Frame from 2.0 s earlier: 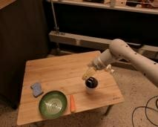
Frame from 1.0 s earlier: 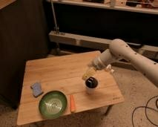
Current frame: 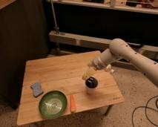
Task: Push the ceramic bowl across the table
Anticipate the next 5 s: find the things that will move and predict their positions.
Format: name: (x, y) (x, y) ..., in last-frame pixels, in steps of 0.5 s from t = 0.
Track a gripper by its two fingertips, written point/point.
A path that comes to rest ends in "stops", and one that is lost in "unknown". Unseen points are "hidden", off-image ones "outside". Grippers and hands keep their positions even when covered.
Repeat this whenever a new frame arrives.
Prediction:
green ceramic bowl: (53, 105) (53, 105) (53, 105) (53, 105) (53, 105) (53, 105) (53, 105) (53, 105) (53, 104) (55, 99) (56, 96)
robot's right gripper: (83, 78)/(87, 66) (70, 85)/(70, 74) (53, 97)/(52, 94) (50, 103)/(50, 102) (52, 95)/(52, 94) (53, 96)/(53, 95) (56, 96)/(56, 96) (56, 98)/(56, 97) (55, 98)/(55, 97) (53, 93)/(53, 93) (52, 91)/(52, 90)

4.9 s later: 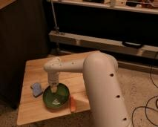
robot's right gripper: (52, 92)/(52, 91) (52, 91)/(52, 90) (53, 91)/(52, 90) (53, 91)/(52, 90) (53, 95)/(52, 87) (54, 94)/(52, 86) (53, 92)/(52, 90) (52, 92)/(52, 92) (53, 90)/(53, 89) (54, 88)/(54, 87) (55, 88)/(55, 87)

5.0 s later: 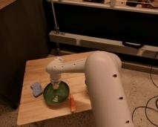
green ceramic bowl: (56, 93) (57, 92) (57, 90) (59, 88) (60, 87) (61, 85) (62, 83) (64, 79) (68, 79) (73, 80) (76, 80)
robot's right gripper: (55, 88)/(55, 87) (56, 86)/(56, 85) (57, 80)/(56, 79) (58, 81)/(58, 80) (58, 81)/(58, 81) (61, 79)/(61, 78) (67, 80)/(67, 79) (70, 80)/(70, 80) (74, 80)/(74, 79) (83, 78)/(83, 77) (85, 78)/(85, 77)

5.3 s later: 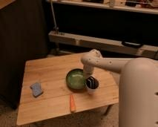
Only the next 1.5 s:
robot's right gripper: (85, 77)/(85, 76) (86, 75)/(86, 74) (93, 74)/(93, 74) (92, 78)/(92, 77)

